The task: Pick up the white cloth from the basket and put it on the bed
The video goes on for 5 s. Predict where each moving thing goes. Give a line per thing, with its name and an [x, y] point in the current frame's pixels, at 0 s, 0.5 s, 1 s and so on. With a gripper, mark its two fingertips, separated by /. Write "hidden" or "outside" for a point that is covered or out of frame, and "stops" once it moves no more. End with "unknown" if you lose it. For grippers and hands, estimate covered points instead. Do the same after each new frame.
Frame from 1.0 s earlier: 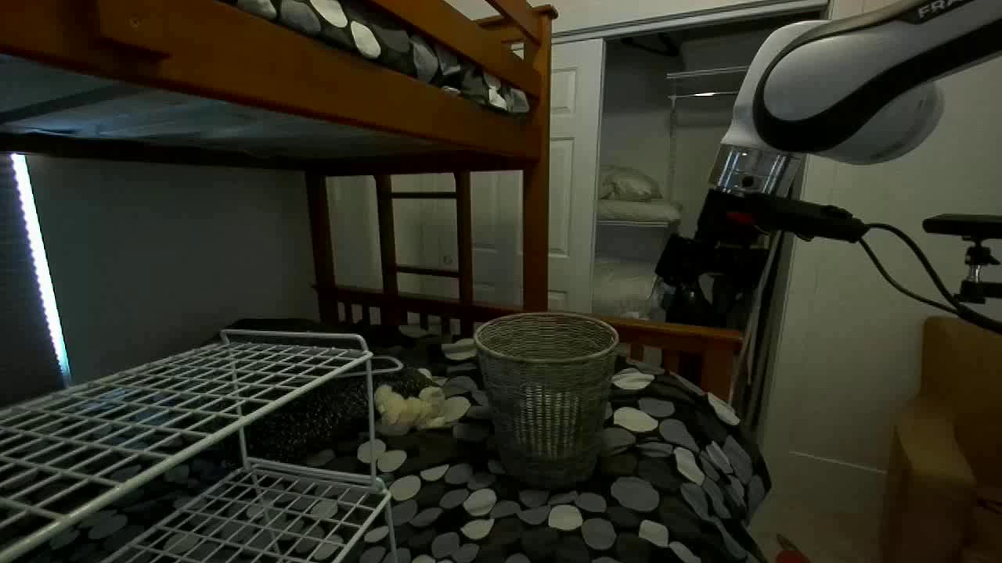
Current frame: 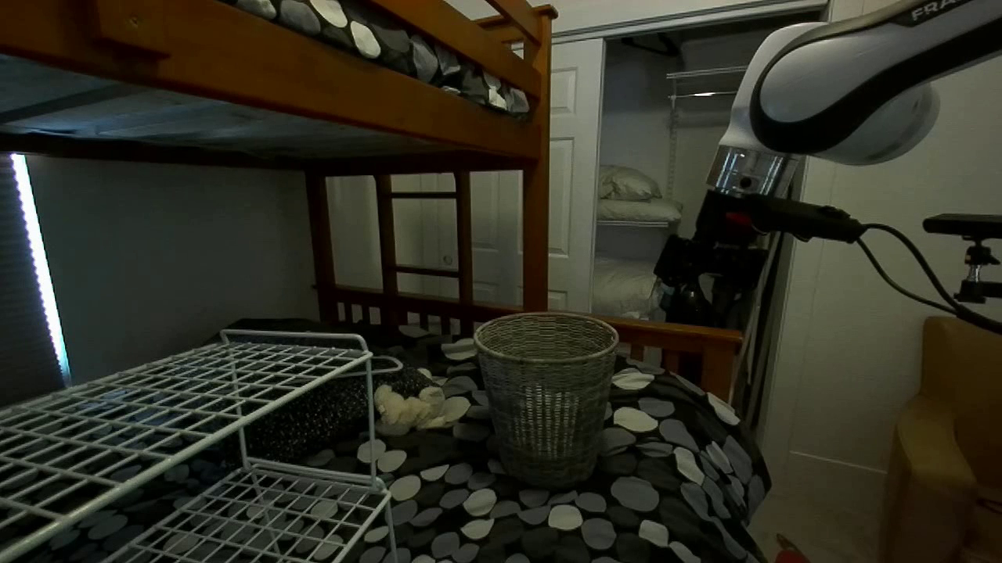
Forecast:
gripper: [717, 314]/[668, 312] [667, 313]/[621, 314] [602, 315]/[562, 322] [574, 334]/[538, 344] [570, 333]/[535, 343] [553, 350]/[518, 360] [561, 367]/[529, 380] [565, 385]/[534, 399] [559, 402]/[537, 413] [547, 404]/[543, 406] [541, 386]/[539, 387]

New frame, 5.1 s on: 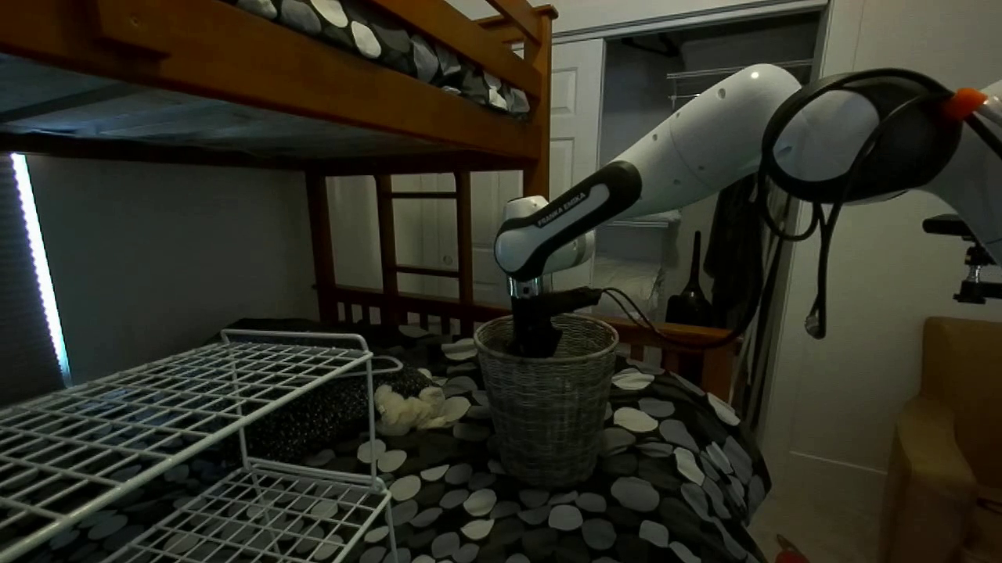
white cloth: hidden [533, 360] [508, 312] [481, 296] [490, 324] [499, 352] [521, 384] [543, 417] [571, 483] [554, 507] [546, 513]
gripper: [540, 380]/[537, 381] [534, 319]/[531, 319] [510, 262]/[507, 262] [468, 242]/[465, 241] [488, 277]/[485, 276] [492, 283]/[489, 282] [487, 294]/[484, 293] [522, 340]/[519, 341] [558, 405]/[555, 406] [546, 448]/[543, 449] [525, 465]/[518, 467]

